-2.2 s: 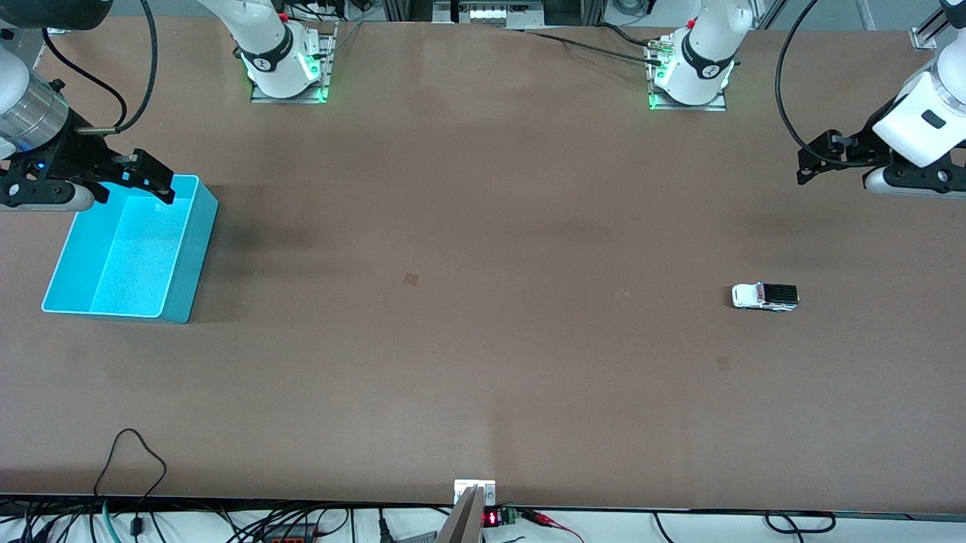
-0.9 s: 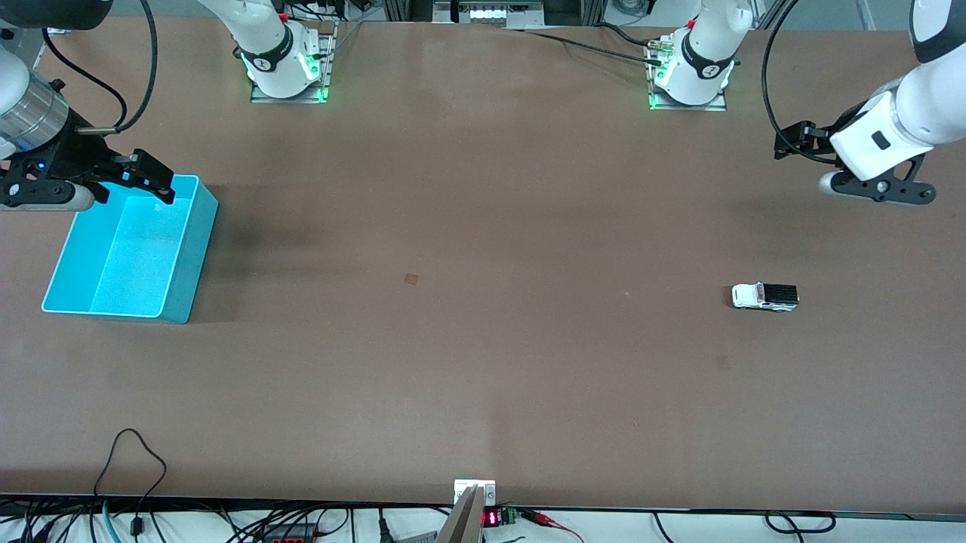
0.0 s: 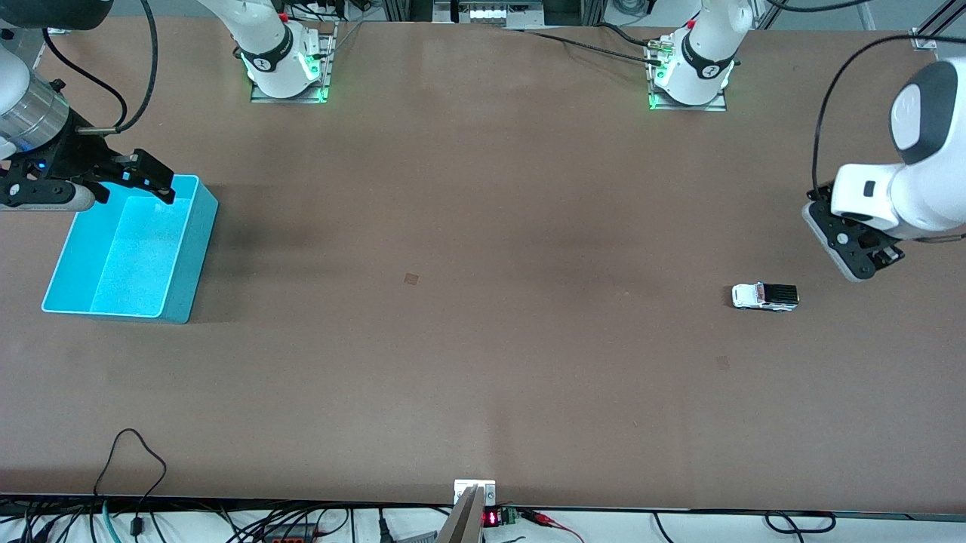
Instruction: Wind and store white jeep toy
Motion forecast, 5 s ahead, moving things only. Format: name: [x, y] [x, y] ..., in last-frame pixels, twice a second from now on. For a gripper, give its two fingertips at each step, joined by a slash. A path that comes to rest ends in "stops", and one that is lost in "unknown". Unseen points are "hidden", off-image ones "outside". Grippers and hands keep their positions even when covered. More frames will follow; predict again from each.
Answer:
white toy jeep: [765, 297] [765, 297] [765, 297] [765, 297] [765, 297] [766, 297] [792, 295] [818, 294] [832, 292] stops
robot's left gripper: [810, 214]/[842, 257] [809, 256]/[823, 300] [793, 276]/[800, 316] [777, 275]/[782, 314] [772, 282]/[776, 309] [772, 286]/[774, 306] [789, 285]/[793, 305] [823, 284]/[828, 303] [849, 281]/[854, 300] [856, 281]/[861, 300] [862, 270]/[865, 309]

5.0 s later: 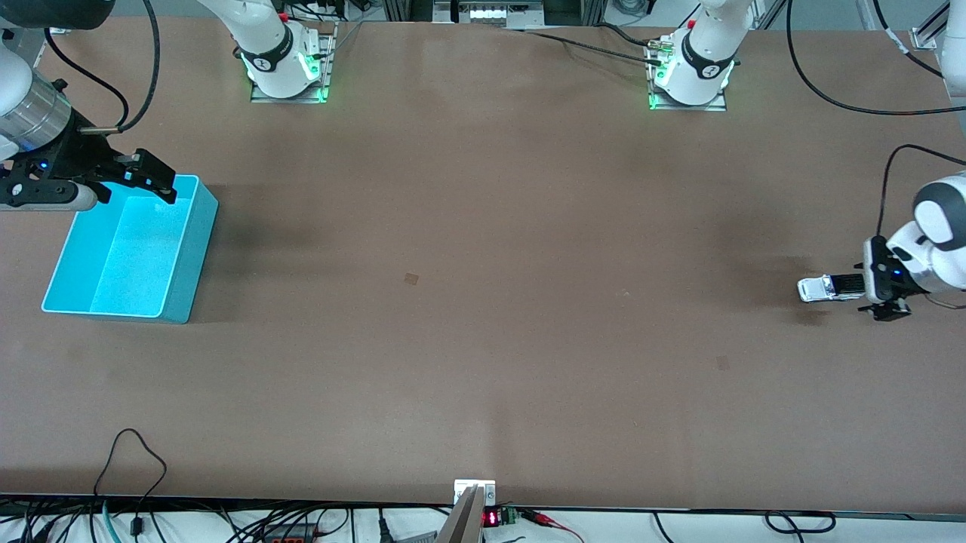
white toy jeep: [832, 288] [779, 292] [705, 297] [619, 303] [532, 308] [444, 312] [382, 315] [357, 317] stops
robot's left gripper: [858, 269]/[862, 308] [854, 269]/[864, 312] [831, 247]/[859, 290] [794, 235]/[849, 257] [800, 207]/[860, 207] [800, 186]/[859, 187] [797, 179]/[855, 180] stops
robot's right gripper: [111, 198]/[170, 198] [111, 198]/[171, 198] [112, 198]/[171, 198] [112, 198]/[171, 198] [112, 198]/[171, 198] [112, 198]/[171, 198] [115, 201]/[174, 201] [129, 221]/[186, 211] [163, 254]/[204, 219] [256, 307]/[268, 262] [315, 332]/[320, 289]

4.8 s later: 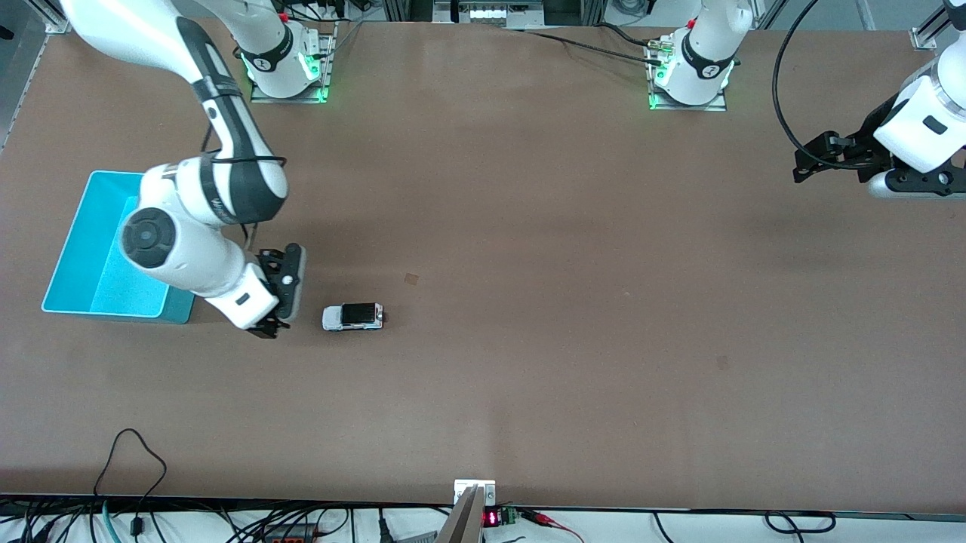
white toy jeep: [353, 317] [353, 317] [353, 317] [353, 318] [350, 323] [336, 327] [275, 323] [202, 309] [153, 287] [137, 261] [140, 244]
robot's right gripper: [286, 324]/[293, 280] [328, 337]/[332, 296] [342, 338]/[345, 298] [352, 339]/[354, 300] [355, 331]/[356, 310] [341, 342]/[344, 320] [267, 336]/[280, 313] [191, 311]/[214, 295] [136, 283]/[163, 277] [117, 259]/[143, 258] [129, 237]/[152, 237]

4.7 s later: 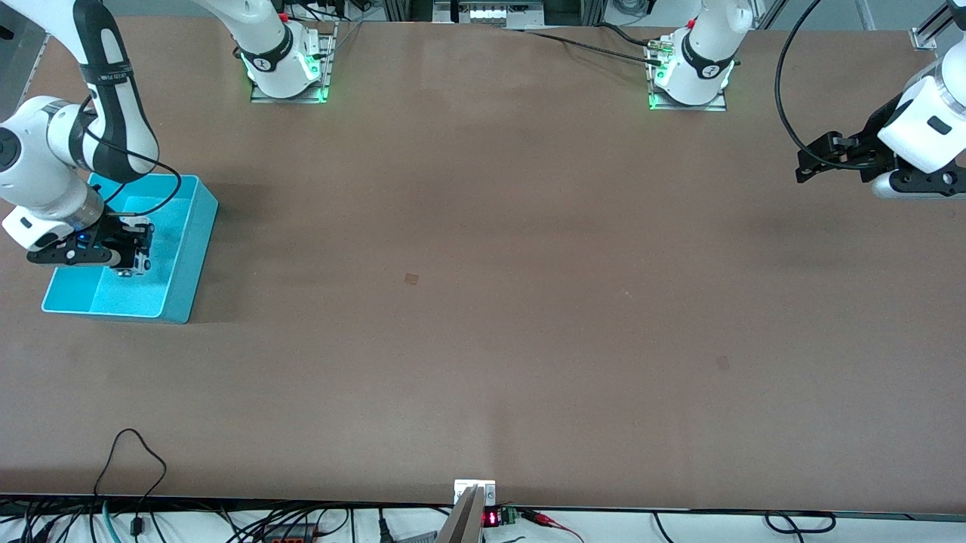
white toy jeep: [134, 252] [143, 240] [153, 228] stops
robot's right gripper: [120, 251]/[145, 251] [131, 233]/[154, 234] [137, 228]/[160, 229] [135, 229]/[169, 231] [121, 238]/[165, 239] [101, 240]/[149, 237] [75, 239]/[130, 233] [88, 220]/[145, 218] [86, 199]/[144, 197] [83, 181]/[145, 177] [87, 177]/[148, 173]

